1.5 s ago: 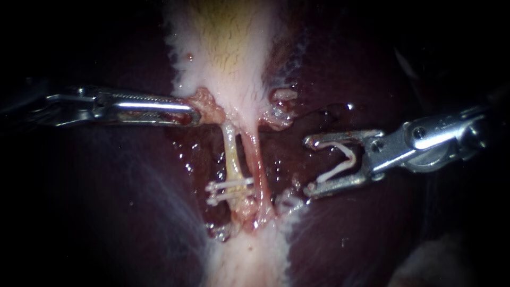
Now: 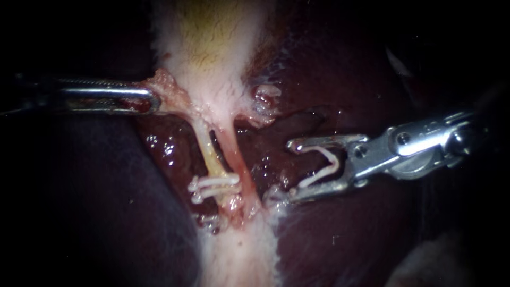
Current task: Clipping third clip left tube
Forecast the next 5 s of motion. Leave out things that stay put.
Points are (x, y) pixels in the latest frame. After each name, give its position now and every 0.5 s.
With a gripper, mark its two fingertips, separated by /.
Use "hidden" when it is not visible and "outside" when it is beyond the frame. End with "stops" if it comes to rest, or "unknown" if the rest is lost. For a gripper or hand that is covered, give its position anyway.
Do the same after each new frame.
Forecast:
white surgical clip: (319, 167) (285, 170) (256, 171) (236, 168) (221, 162) (207, 157) (196, 157) (189, 139) (189, 133) (191, 138) (194, 145)
yellowish tube: (211, 158) (211, 158) (211, 158) (210, 158) (208, 159) (207, 159) (204, 159) (203, 149) (204, 146) (205, 149) (207, 154)
right gripper: (288, 146)/(287, 199) (255, 150)/(251, 200) (230, 151)/(223, 198) (212, 148)/(204, 193) (199, 144)/(189, 187) (185, 140)/(174, 181) (168, 141)/(161, 184) (157, 127)/(150, 165) (157, 124)/(149, 156) (160, 133)/(153, 157) (163, 143)/(157, 160)

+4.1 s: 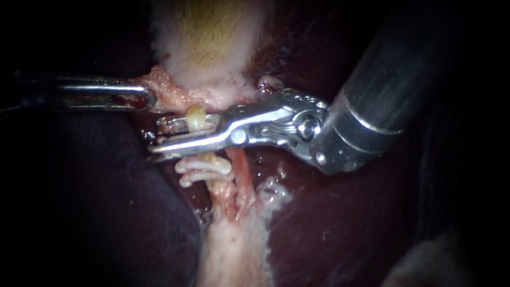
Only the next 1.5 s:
white surgical clip: (189, 133) (192, 140) (194, 146) (197, 152)
yellowish tube: (204, 146) (206, 150) (207, 154) (209, 159)
right gripper: (157, 124)/(149, 155) (160, 135)/(154, 158) (164, 146)/(158, 161) (167, 156)/(163, 164)

